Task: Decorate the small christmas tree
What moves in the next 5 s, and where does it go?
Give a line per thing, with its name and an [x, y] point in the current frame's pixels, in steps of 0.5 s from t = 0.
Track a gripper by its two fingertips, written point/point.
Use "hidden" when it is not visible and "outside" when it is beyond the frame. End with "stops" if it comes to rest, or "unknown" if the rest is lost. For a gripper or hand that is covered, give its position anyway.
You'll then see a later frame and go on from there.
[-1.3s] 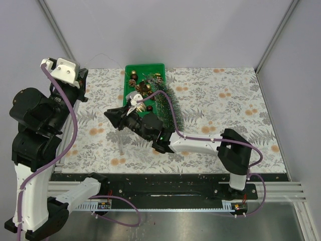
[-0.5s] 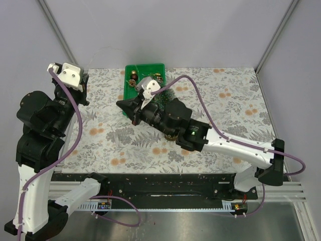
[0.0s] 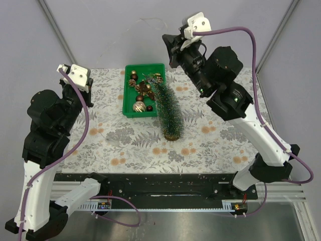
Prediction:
thin wire light string: [128, 35] [143, 46] [158, 57] [173, 67] [173, 79] [173, 90] [175, 100] [184, 109] [188, 111] [187, 111] [183, 111]
robot's left gripper: [93, 78]/[93, 78] [121, 70]/[121, 71] [136, 60]/[142, 63] [125, 62]/[141, 71] [94, 61]/[117, 69] [91, 69]/[114, 79] [146, 91]/[160, 112] [184, 93]/[195, 114] [202, 95]/[211, 116] [209, 110]/[210, 112] [182, 114]/[184, 116]
robot's right gripper: [163, 36]/[163, 36] [186, 38]/[186, 38] [211, 43]/[211, 43] [232, 42]/[232, 42] [232, 45]/[232, 45] [250, 68]/[250, 68] [243, 103]/[243, 103] [252, 127]/[252, 127] [259, 135]/[259, 135] [255, 140]/[255, 140] [238, 118]/[238, 118]

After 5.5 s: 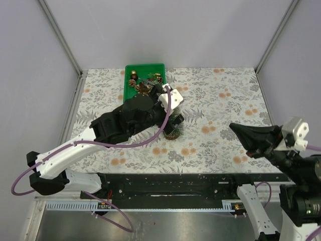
thin wire light string: [178, 110] [180, 113] [179, 115] [176, 115] [173, 113] [169, 104] [166, 99] [163, 95] [160, 93] [163, 94] [167, 96]
robot's left gripper: [167, 100]/[181, 118] [183, 102]/[193, 123] [198, 112]/[198, 112] [185, 112]/[185, 112] [166, 128]/[166, 128] [152, 121]/[152, 121] [145, 118]/[145, 118] [142, 116]/[143, 116] [135, 109]/[135, 109] [142, 102]/[148, 106] [138, 96]/[152, 104]
robot's right gripper: [231, 122]/[231, 122] [231, 134]/[231, 134] [231, 144]/[231, 144] [233, 143]/[233, 143] [228, 116]/[228, 116] [214, 75]/[214, 75] [190, 48]/[190, 48] [172, 36]/[172, 36] [164, 27]/[164, 27] [180, 37]/[180, 37] [218, 53]/[218, 53]

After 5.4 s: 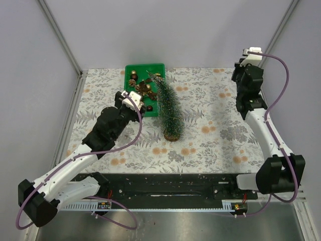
thin wire light string: [171, 98] [173, 104] [174, 110] [175, 112] [175, 112] [175, 112] [174, 112] [169, 108] [165, 104] [162, 102] [159, 98]
robot's left gripper: [131, 96]/[145, 104] [141, 101]/[152, 114] [169, 107]/[174, 129] [189, 112]/[191, 136] [196, 120]/[197, 125] [194, 118]/[196, 125] [192, 115]/[192, 115] [164, 117]/[164, 117] [147, 117]/[147, 117] [137, 110]/[137, 110] [132, 100]/[132, 100]
robot's right gripper: [239, 65]/[239, 65] [247, 97]/[247, 97] [220, 125]/[220, 125] [212, 134]/[212, 134] [211, 135]/[211, 135] [209, 135]/[209, 135] [210, 135]/[210, 135] [207, 110]/[207, 110] [178, 84]/[178, 84] [159, 68]/[159, 68] [145, 52]/[145, 52]

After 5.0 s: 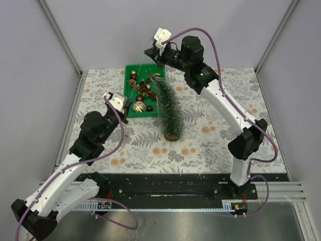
thin wire light string: [159, 98] [164, 97] [166, 100] [168, 104] [169, 107] [168, 108] stops
robot's left gripper: [132, 100]/[132, 100] [135, 102]/[138, 103] [140, 103]/[146, 107] [150, 103]/[159, 113] [154, 105]/[160, 112] [155, 110]/[159, 114] [161, 129]/[164, 147] [172, 136]/[174, 152] [177, 137]/[180, 149] [177, 138]/[179, 148] [179, 142]/[179, 142]
robot's right gripper: [145, 51]/[145, 51] [169, 36]/[169, 36] [192, 54]/[192, 54] [202, 78]/[202, 78] [190, 113]/[190, 113] [175, 122]/[175, 122] [165, 122]/[165, 122] [162, 123]/[162, 123] [164, 120]/[164, 120] [162, 121]/[162, 121] [160, 122]/[160, 122]

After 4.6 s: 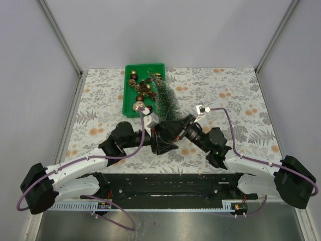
small green christmas tree: [167, 107] [167, 107] [170, 107] [170, 107] [170, 107] [170, 106] [170, 104] [169, 106] [163, 116] [161, 121] [161, 122]
thin wire light string: [167, 109] [167, 109] [169, 109] [168, 109] [167, 108] [167, 108] [168, 106] [167, 107] [163, 114] [161, 118] [161, 121]
robot's left gripper: [177, 138]/[179, 146] [178, 141]/[178, 141] [165, 133]/[165, 133] [156, 127]/[156, 127] [148, 117]/[148, 117] [146, 113]/[146, 113] [147, 112]/[147, 112] [149, 105]/[150, 105] [155, 99]/[155, 100] [161, 102]/[163, 105] [156, 105]/[164, 115]
robot's right gripper: [161, 121]/[161, 121] [162, 121]/[162, 121] [165, 123]/[168, 121] [177, 130]/[184, 127] [169, 121]/[185, 116] [164, 112]/[180, 107] [166, 111]/[173, 109] [173, 114]/[173, 114] [170, 122]/[170, 122] [166, 125]/[166, 125] [166, 125]/[166, 125]

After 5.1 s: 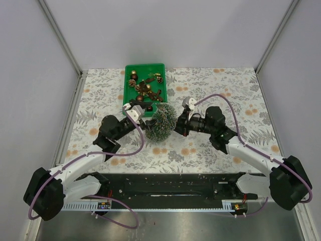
small green christmas tree: [161, 123] [166, 126] [168, 127] [171, 125] stops
thin wire light string: [161, 121] [165, 125] [167, 126] [170, 124] stops
green tray of ornaments: [144, 90] [144, 90] [144, 90] [144, 90] [144, 90] [144, 90] [144, 90] [144, 90] [148, 91] [158, 91] [181, 88]
robot's left gripper: [153, 103]/[163, 116] [147, 106]/[159, 122] [143, 106]/[156, 122] [140, 112]/[151, 127] [134, 110]/[146, 124] [114, 96]/[131, 104] [104, 98]/[121, 103] [102, 102]/[119, 107] [102, 105]/[119, 110] stops
robot's right gripper: [167, 125]/[167, 125] [172, 123]/[172, 123] [176, 127]/[177, 126] [184, 129]/[188, 125] [191, 128]/[200, 123] [202, 98]/[217, 97] [188, 72]/[200, 73] [168, 83]/[178, 83] [164, 93]/[172, 93] [176, 92]/[177, 92] [206, 98]/[208, 98]

